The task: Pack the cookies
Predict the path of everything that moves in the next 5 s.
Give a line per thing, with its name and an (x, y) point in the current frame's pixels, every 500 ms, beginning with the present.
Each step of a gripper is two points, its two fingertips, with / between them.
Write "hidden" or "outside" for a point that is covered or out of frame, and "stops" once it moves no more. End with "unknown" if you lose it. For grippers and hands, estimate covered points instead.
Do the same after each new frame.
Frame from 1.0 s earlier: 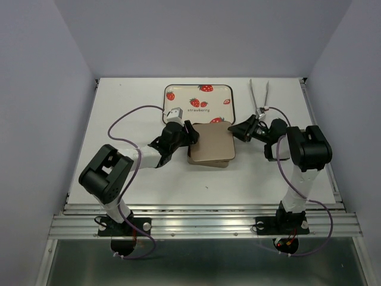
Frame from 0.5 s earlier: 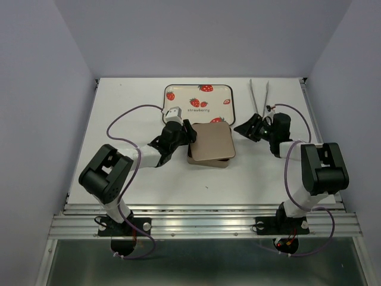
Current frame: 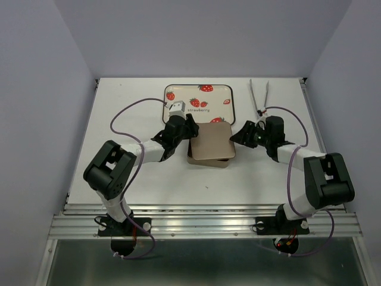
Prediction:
square gold tin lid: (212, 141) (210, 142) (209, 142) (209, 142) (209, 142) (208, 142) (208, 142) (208, 142) (203, 141) (197, 140) (196, 141)
square gold tin base: (210, 147) (210, 147) (209, 147) (208, 147) (208, 147) (208, 147) (207, 147) (207, 147) (203, 146) (197, 145) (196, 145)
robot's left gripper: (189, 127)/(198, 126) (191, 127)/(199, 126) (192, 125)/(200, 124) (183, 123)/(198, 121) (174, 134)/(190, 133) (177, 142)/(190, 141) (170, 141)/(187, 138) (166, 137)/(183, 133) (177, 146)/(193, 143) (175, 149)/(191, 146) (149, 133)/(167, 126)
robot's right gripper: (229, 138)/(235, 140) (225, 145)/(230, 146) (222, 149)/(228, 150) (224, 144)/(234, 146) (214, 126)/(218, 126) (202, 124)/(205, 124) (202, 120)/(218, 121) (222, 135)/(240, 140) (210, 136)/(227, 139) (200, 136)/(216, 136) (223, 118)/(242, 121)

